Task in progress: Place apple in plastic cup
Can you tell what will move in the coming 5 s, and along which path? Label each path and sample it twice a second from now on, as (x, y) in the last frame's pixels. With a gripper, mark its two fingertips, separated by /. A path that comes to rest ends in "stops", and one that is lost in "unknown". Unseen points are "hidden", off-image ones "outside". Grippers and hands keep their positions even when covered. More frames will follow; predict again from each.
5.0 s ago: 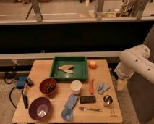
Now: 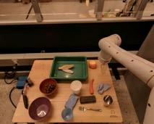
robot's right gripper: (102, 73)/(98, 60) (101, 73)/(97, 60) (99, 73)/(96, 60) (98, 74)/(94, 61) (96, 74)/(94, 62) (95, 74)/(92, 62) (94, 75)/(92, 63) (94, 75)/(92, 63) (94, 76)/(92, 64) (94, 76)/(91, 64) (94, 75)/(92, 66)

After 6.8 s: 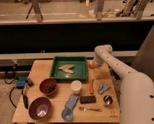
robot's right gripper: (94, 76)/(92, 65) (94, 75)/(91, 64) (93, 74)/(90, 62) (94, 72)/(91, 61) (94, 71)/(90, 60) (94, 70)/(92, 59) (95, 70)/(93, 58) (95, 70)/(94, 58) (95, 70)/(96, 59) (95, 71)/(96, 60) (94, 71)/(95, 60)

